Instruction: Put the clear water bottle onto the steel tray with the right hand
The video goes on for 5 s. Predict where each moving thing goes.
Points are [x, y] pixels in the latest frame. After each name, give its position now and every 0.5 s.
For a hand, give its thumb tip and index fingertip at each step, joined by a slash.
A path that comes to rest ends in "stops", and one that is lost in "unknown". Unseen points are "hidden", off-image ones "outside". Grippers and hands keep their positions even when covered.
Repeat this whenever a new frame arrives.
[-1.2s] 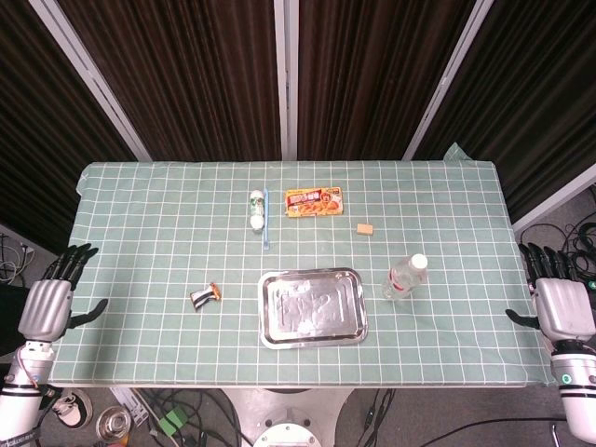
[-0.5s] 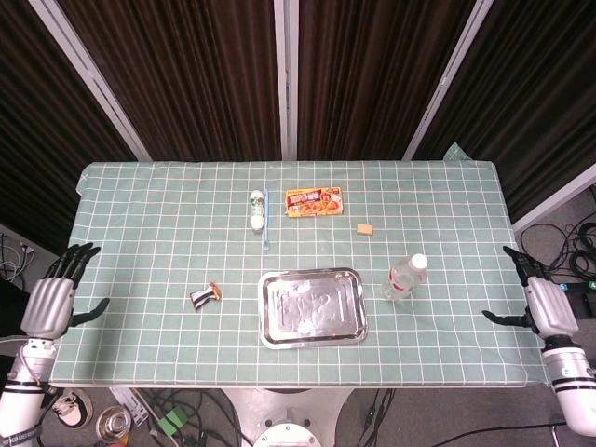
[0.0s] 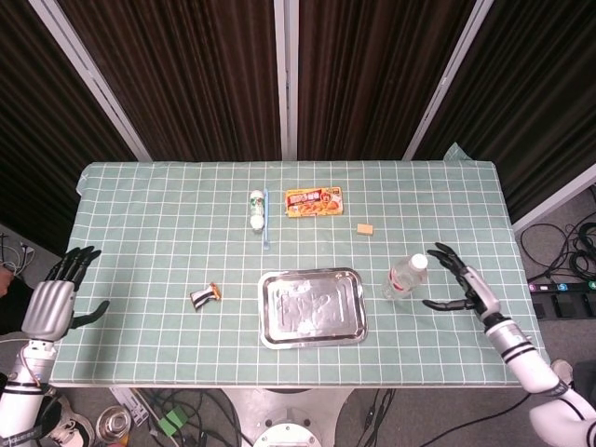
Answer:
clear water bottle: [403, 278] [403, 278] [400, 274] [400, 256] [409, 258] [401, 268] [424, 261] [428, 260] [429, 261] [319, 284] [320, 297]
right robot hand: [423, 302]/[426, 251] [390, 298]/[390, 254] [379, 287]/[381, 268] [377, 267]/[379, 249] [388, 267]/[392, 252] [379, 277]/[382, 261] [399, 270]/[404, 253] [402, 269]/[407, 252] [405, 271]/[411, 255] [298, 295]/[300, 278] [307, 315]/[297, 280]

